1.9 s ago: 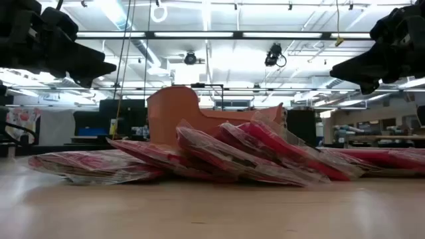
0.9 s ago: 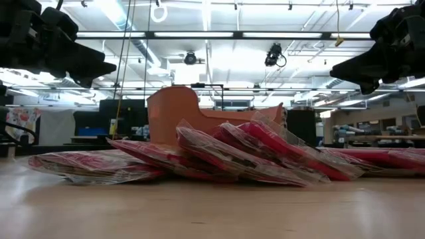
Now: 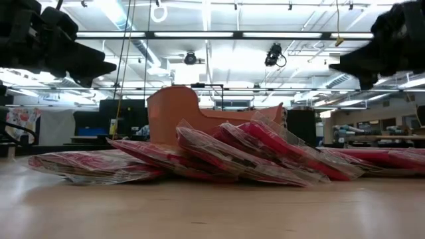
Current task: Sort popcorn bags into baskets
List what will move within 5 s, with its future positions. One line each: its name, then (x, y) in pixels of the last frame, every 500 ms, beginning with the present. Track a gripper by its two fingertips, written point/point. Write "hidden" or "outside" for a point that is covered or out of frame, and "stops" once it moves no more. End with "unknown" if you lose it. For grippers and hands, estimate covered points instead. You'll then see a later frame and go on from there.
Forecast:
red wrapped popcorn bag: (297, 149) (297, 149) (297, 149) (297, 149) (297, 149) (298, 150) (298, 151) (300, 135) (291, 111) (265, 80) (238, 49)
red wrapped popcorn bag: (247, 158) (247, 158) (247, 158) (247, 158) (247, 158) (247, 158) (247, 159) (241, 159) (237, 159) stops
red wrapped popcorn bag: (269, 152) (269, 152) (269, 152) (269, 152) (269, 152) (269, 152) (269, 153) (275, 155) (281, 158) stops
robot's left gripper: (116, 67)/(107, 57) (117, 39)/(106, 23) (113, 20)/outside outside (101, 5)/outside (111, 17)/outside stops
robot's right gripper: (329, 60)/(327, 65) outside (319, 15)/(316, 23) (284, 43)/(282, 49) (271, 81)/(271, 81) (266, 80)/(260, 80) (263, 140)/(255, 123) (275, 145)/(274, 145) (268, 44)/(268, 44) outside outside

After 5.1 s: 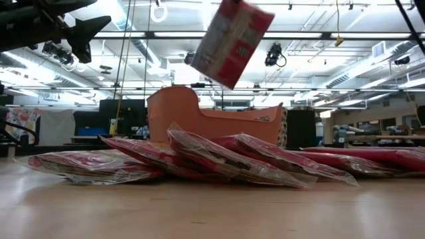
red wrapped popcorn bag: (376, 158) (376, 158) (376, 158) (376, 158) (376, 158) (376, 158) (380, 160) (398, 157) (362, 148) (347, 151) (345, 147)
red wrapped popcorn bag: (339, 164) (339, 164) (339, 164) (339, 164) (339, 164) (339, 164) (339, 165) (347, 165) (352, 165) stops
robot's left gripper: (111, 18)/outside (111, 19)/outside (111, 19)/outside (112, 21)/(100, 2) (112, 24)/(101, 4) (114, 29)/(103, 10) stops
robot's right gripper: (236, 4)/(236, 4) (247, 61)/(247, 61) (235, 92)/(236, 92) (211, 90)/(214, 93) (230, 74)/(231, 75) (316, 125)/(317, 120) (355, 161)/(352, 145) (376, 162)/(375, 158) (333, 93)/(333, 93) (295, 79)/(294, 77) (391, 137)/(358, 115)

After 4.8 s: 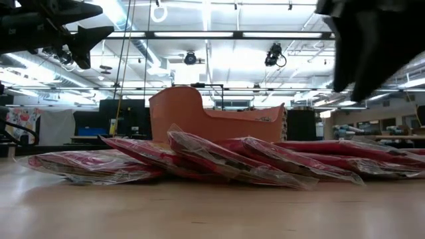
red wrapped popcorn bag: (347, 151) (343, 141) (339, 130) (335, 120) (276, 82) (255, 65) (260, 85) (259, 104) (246, 111) hidden hidden
robot's right gripper: (355, 102)/(339, 92) (401, 163)/(365, 131) (369, 159)/(363, 152) (343, 86)/(342, 86) (276, 27)/(276, 27) (260, 14)/(260, 14) (257, 55)/(257, 55) (255, 73)/(255, 73) (237, 87)/(238, 88) (200, 91)/(203, 94) (224, 75)/(227, 78)

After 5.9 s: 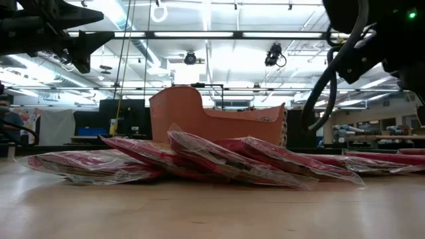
red wrapped popcorn bag: (398, 157) (398, 157) (398, 157) (394, 146) (341, 88) (255, 67) (228, 90) hidden hidden hidden hidden
robot's right gripper: outside outside outside outside (324, 66)/(324, 66) (234, 41)/(234, 41) (227, 98)/(226, 97) (231, 89)/(228, 84) (303, 109)/(305, 108) (399, 126)/(394, 123) outside

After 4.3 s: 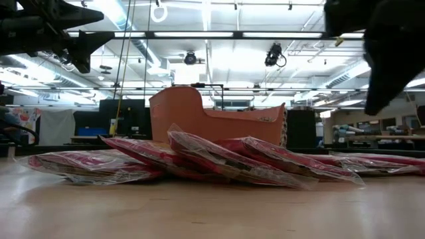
red wrapped popcorn bag: (392, 163) (392, 163) (392, 163) (392, 163) (392, 159) (386, 116) (316, 81) (252, 82) hidden hidden hidden
robot's left gripper: (115, 34)/(105, 16) (115, 35)/(105, 17) (115, 35)/(105, 17) (115, 35)/(105, 17) (115, 35)/(105, 17) (115, 35)/(105, 17) (115, 35)/(106, 17) (115, 35)/(106, 17) (115, 31)/(105, 13) (102, 12)/outside (147, 10)/outside
robot's right gripper: (368, 115)/(369, 114) outside/(420, 142) outside outside/(423, 146) outside (419, 122)/(418, 121) (321, 67)/(320, 65) (252, 91)/(251, 90) (244, 112)/(239, 106) (262, 76)/(259, 72) (291, 36)/(285, 43)

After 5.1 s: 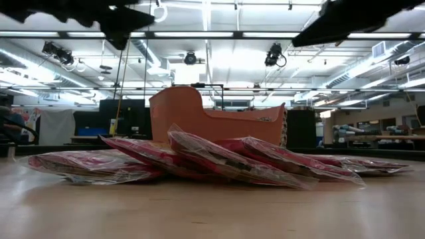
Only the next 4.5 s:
red wrapped popcorn bag: (238, 160) (238, 160) (239, 160) (242, 161) (254, 157) (283, 40) (229, 64) (209, 103) hidden hidden
red wrapped popcorn bag: (288, 160) (288, 160) (290, 160) (293, 161) (312, 164) (324, 169) stops
red wrapped popcorn bag: (345, 165) (345, 165) (345, 165) (347, 165) (355, 165) (353, 160) (356, 162) stops
red wrapped popcorn bag: (95, 167) (95, 167) (95, 167) (95, 167) (85, 167) stops
robot's left gripper: (156, 18)/outside (203, 63)/(197, 54) (209, 101)/(191, 108) (205, 127)/(179, 140) (192, 144)/(191, 145) (243, 18)/(243, 18) (210, 59)/(211, 58) (197, 100)/(198, 100) (254, 73)/(257, 70) (288, 111)/(291, 114)
robot's right gripper: (298, 38)/(291, 44) (325, 31)/(313, 33) (345, 21)/(329, 28) (344, 23)/(327, 30) (342, 22)/(325, 30) (340, 23)/(324, 30) (321, 36)/(323, 36) stops

